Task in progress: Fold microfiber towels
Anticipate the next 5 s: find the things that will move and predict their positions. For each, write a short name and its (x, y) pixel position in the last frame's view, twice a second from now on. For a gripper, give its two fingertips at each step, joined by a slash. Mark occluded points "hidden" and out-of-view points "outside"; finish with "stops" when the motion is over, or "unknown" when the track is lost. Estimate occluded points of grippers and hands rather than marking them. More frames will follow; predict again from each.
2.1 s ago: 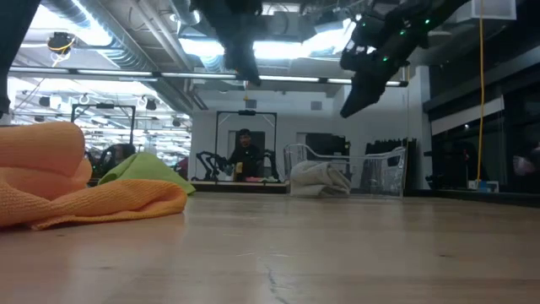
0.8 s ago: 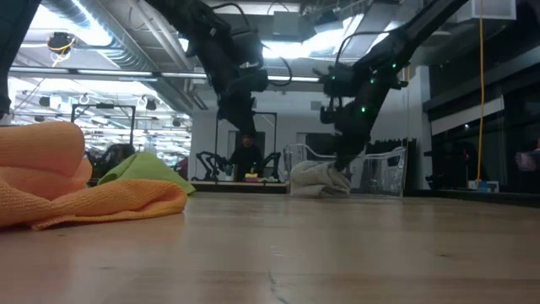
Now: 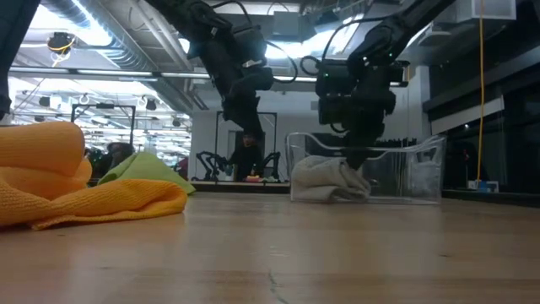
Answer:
gray microfiber towel: (328, 180) (329, 181) (330, 181) (331, 181) (331, 181) (331, 181) (331, 182) (331, 183) (331, 183) (336, 177) (342, 170)
robot's right gripper: (351, 168)/(348, 177) (352, 165)/(346, 175) (348, 179)/(343, 178) (352, 168)/(346, 170) (345, 149)/(336, 160) (340, 164)/(331, 173) (351, 164)/(340, 174) (354, 195)/(342, 200) (350, 194)/(346, 195) (355, 182)/(354, 183) (361, 148)/(360, 148)

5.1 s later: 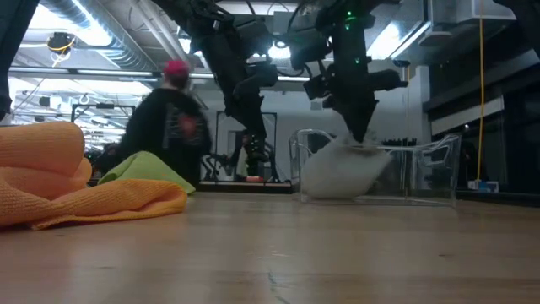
gray microfiber towel: (343, 169) (355, 169) (370, 180) (373, 183) (373, 183) (373, 183) stops
robot's left gripper: (264, 138)/(264, 138) (262, 139)/(262, 139) (255, 148)/(255, 148) (257, 147)/(257, 147) (257, 147)/(257, 147) (259, 146)/(259, 146) stops
robot's right gripper: (359, 143)/(358, 144) (367, 139)/(366, 139) (405, 146)/(396, 149) (411, 120)/(405, 125) (357, 124)/(357, 127) (345, 170)/(345, 167) (339, 166)/(330, 169) (345, 164)/(341, 164) (359, 178)/(354, 177) (401, 176)/(395, 178) (395, 191)/(390, 191)

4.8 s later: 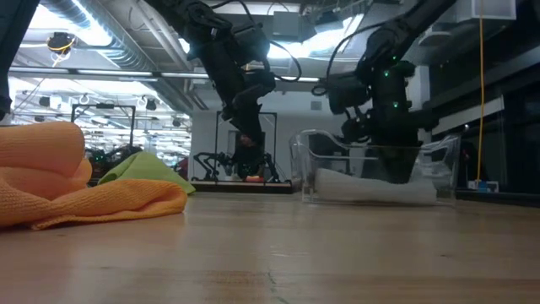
gray microfiber towel: (375, 187) (370, 187) (366, 187) (363, 187) (363, 187) (359, 187) stops
robot's left gripper: (261, 145)/(262, 145) (261, 145)/(262, 145) (261, 145)/(262, 145) (261, 145)/(262, 145) (262, 145)/(262, 145) (262, 141)/(263, 141) (253, 91)/(253, 90) (243, 55)/(243, 55) (178, 68)/(179, 68) (161, 77)/(162, 77) (161, 79)/(161, 79)
robot's right gripper: (402, 189)/(396, 191) (381, 185)/(376, 183) (387, 162)/(384, 163) (378, 126)/(375, 128) (401, 167)/(396, 170) (365, 159)/(366, 156) (377, 160)/(376, 155) (377, 147)/(377, 141) (287, 101)/(291, 102) (208, 145)/(213, 145) (151, 179)/(158, 178)

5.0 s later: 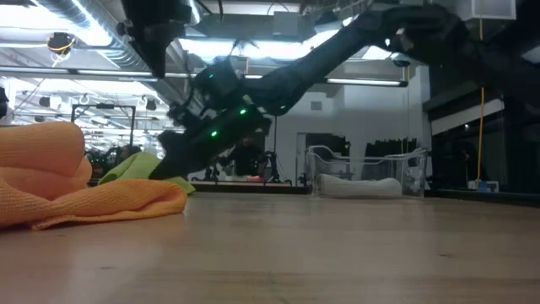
green microfiber towel: (145, 176) (146, 177) (169, 181) (241, 175) (359, 160) (393, 149) (381, 147) (370, 144) (358, 142) (352, 132) (342, 110)
robot's left gripper: (161, 79)/(161, 79) (161, 79)/(162, 79) (161, 79)/(162, 79) (161, 78)/(161, 79) (187, 73)/(187, 73) (267, 80)/(268, 79) (333, 61)/(334, 61) (350, 45)/(355, 41) (357, 49)/(365, 45) (345, 69)/(354, 66) (345, 72)/(354, 70)
robot's right gripper: (151, 179)/(158, 178) (168, 208)/(174, 206) (225, 198)/(225, 198) (304, 140)/(304, 140) (396, 83)/(396, 84) (400, 66)/(400, 66) (374, 47)/(374, 47) (367, 43)/(367, 43) (357, 50)/(357, 50) (351, 39)/(351, 39) (342, 10)/(342, 10)

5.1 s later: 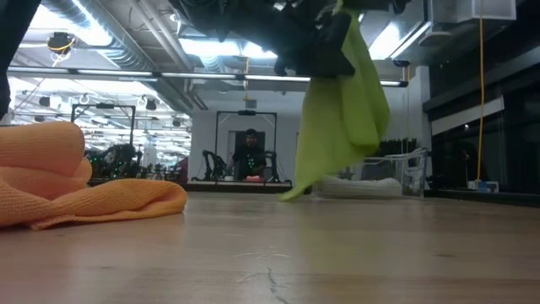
green microfiber towel: (340, 106) (354, 66) (356, 61) (356, 64) (355, 67) (351, 74) (328, 93) (306, 113) (297, 108) (315, 119) (328, 110)
robot's left gripper: (344, 75)/(353, 72) (344, 79)/(354, 76) (354, 76)/(362, 72) (369, 65)/(376, 59) (370, 63)/(376, 56) (365, 76)/(369, 71) (343, 98)/(343, 98) (275, 76)/(275, 76) (257, 52)/(257, 52) (253, 51)/(253, 51) (250, 47)/(250, 47)
robot's right gripper: (343, 3)/(343, 3) outside outside outside outside outside outside (372, 43)/(372, 43) (394, 63)/(394, 63) (393, 60)/(393, 61) (386, 11)/(386, 11)

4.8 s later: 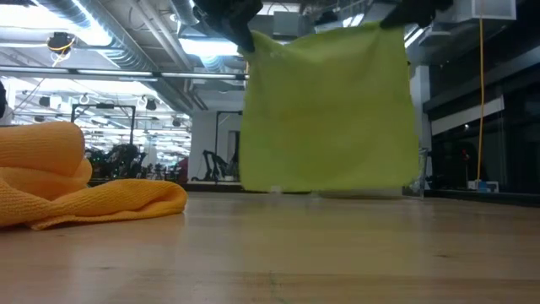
green microfiber towel: (329, 113) (327, 106) (319, 120) (317, 133) (312, 111) (328, 136) (341, 159) (349, 170) (346, 172) (341, 176) (338, 190)
robot's left gripper: (252, 51)/(253, 51) (251, 47)/(251, 47) (258, 47)/(258, 47) (245, 58)/(245, 58) (253, 34)/(253, 34) (253, 77)/(253, 77) (225, 128)/(225, 128) (217, 124)/(217, 124) (232, 125)/(232, 125) (247, 132)/(247, 132) (248, 157)/(249, 157)
robot's right gripper: (383, 24)/(383, 24) (395, 29)/(395, 29) (386, 47)/(386, 47) (388, 63)/(388, 64) (371, 64)/(371, 64) (391, 80)/(391, 80) (407, 94)/(406, 94) (453, 110)/(452, 110) (435, 134)/(434, 134) (407, 149)/(407, 149) (408, 153)/(408, 152)

